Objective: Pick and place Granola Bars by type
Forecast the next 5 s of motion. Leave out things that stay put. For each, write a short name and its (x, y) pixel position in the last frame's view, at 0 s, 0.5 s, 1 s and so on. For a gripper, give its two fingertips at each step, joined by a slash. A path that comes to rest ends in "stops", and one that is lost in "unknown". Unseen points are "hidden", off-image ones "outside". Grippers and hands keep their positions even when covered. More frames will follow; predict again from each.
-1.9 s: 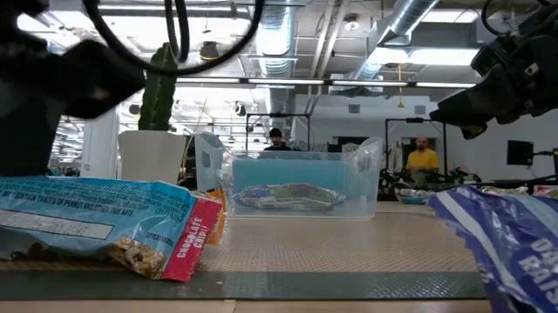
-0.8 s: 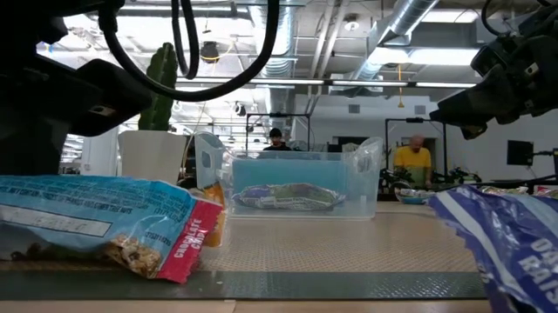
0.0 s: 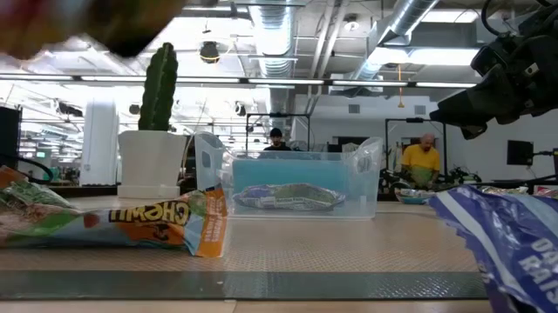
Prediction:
blue chocolate chip granola bar: (61, 10) hidden hidden (267, 79) (265, 97) (263, 126) hidden hidden hidden hidden hidden
robot's left gripper: (92, 4)/outside outside outside (261, 57)/(262, 56) (266, 115)/(267, 114) (260, 133)/(261, 133) (256, 133)/(260, 133) (263, 124)/(267, 123) (240, 84)/(238, 79) (166, 51)/(150, 36) outside

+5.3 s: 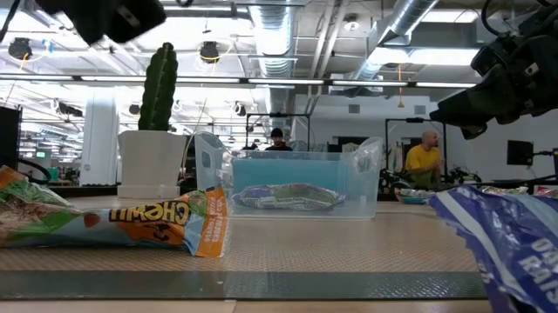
orange and blue Chewy granola bar: (106, 222) (106, 222) (108, 220) (110, 218) (133, 148) (179, 12) hidden hidden (286, 66) (270, 95) (278, 134)
robot's left gripper: (95, 37)/(65, 14) (94, 140)/(38, 117) (100, 228)/(18, 232) (110, 225)/(76, 229) (107, 215)/(85, 215) outside outside outside (276, 88)/(276, 84) (265, 101)/(266, 98) (271, 138)/(272, 136)

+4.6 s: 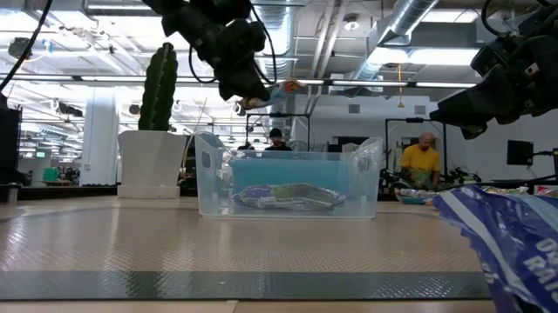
orange and blue Chewy granola bar: (270, 95) (280, 144) (282, 159) hidden hidden hidden hidden hidden hidden hidden hidden
robot's left gripper: (266, 101)/(266, 99) (270, 149)/(270, 147) (264, 164)/(265, 163) (261, 165)/(262, 164) (269, 137)/(270, 133) (260, 43)/(249, 26) outside outside (7, 44)/outside (69, 70)/(30, 50) (128, 64)/(108, 53)

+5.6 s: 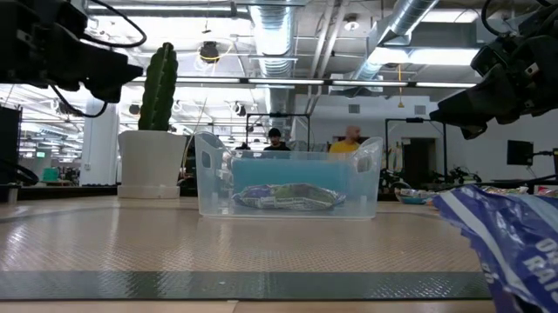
robot's right gripper: (438, 110)/(431, 117) (438, 110)/(431, 117) (438, 110)/(431, 117) (429, 93)/(426, 107) (429, 88)/(427, 99) (419, 87)/(402, 97) (495, 84)/(436, 95) outside/(492, 84) outside/(497, 125) outside/(512, 223) outside

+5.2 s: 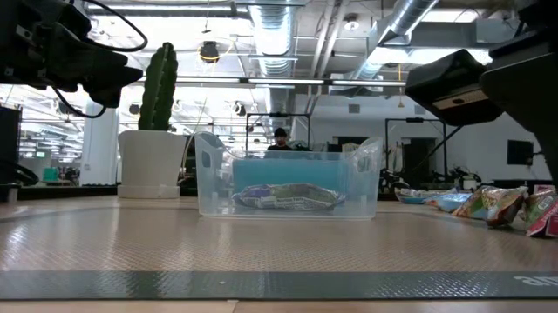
purple oatmeal raisin granola bar: hidden (475, 74) (315, 23) (286, 79) (284, 112) (282, 139) (282, 168) (282, 197) stops
robot's right gripper: outside outside/(521, 160) (271, 14)/(269, 19) (297, 90)/(298, 91) (297, 111)/(297, 111) (289, 147)/(290, 146) (292, 152)/(293, 151) (327, 149)/(324, 147) (446, 139)/(431, 138) outside/(523, 154) outside/(533, 164)

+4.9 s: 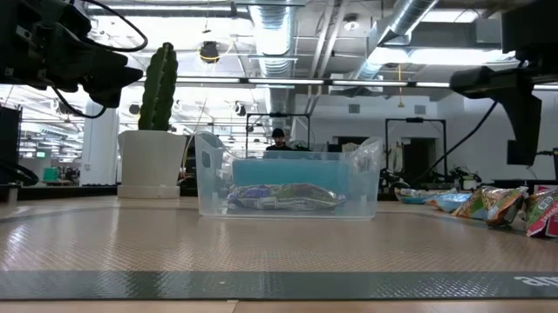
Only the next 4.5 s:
blue and red granola bar: (546, 213) (546, 213) (544, 217) (535, 212) (493, 181) (404, 111) (314, 42) (314, 65) (317, 76) (294, 96)
orange and silver granola bar: (502, 206) (502, 206) (487, 209) stops
robot's right gripper: outside/(534, 164) outside/(517, 195) (555, 225)/(514, 217) (541, 223)/(521, 219) (518, 189)/(502, 187) (419, 70)/(410, 75) (314, 56)/(313, 59) (308, 73)/(310, 74) (317, 81)/(319, 82) (293, 101)/(294, 101)

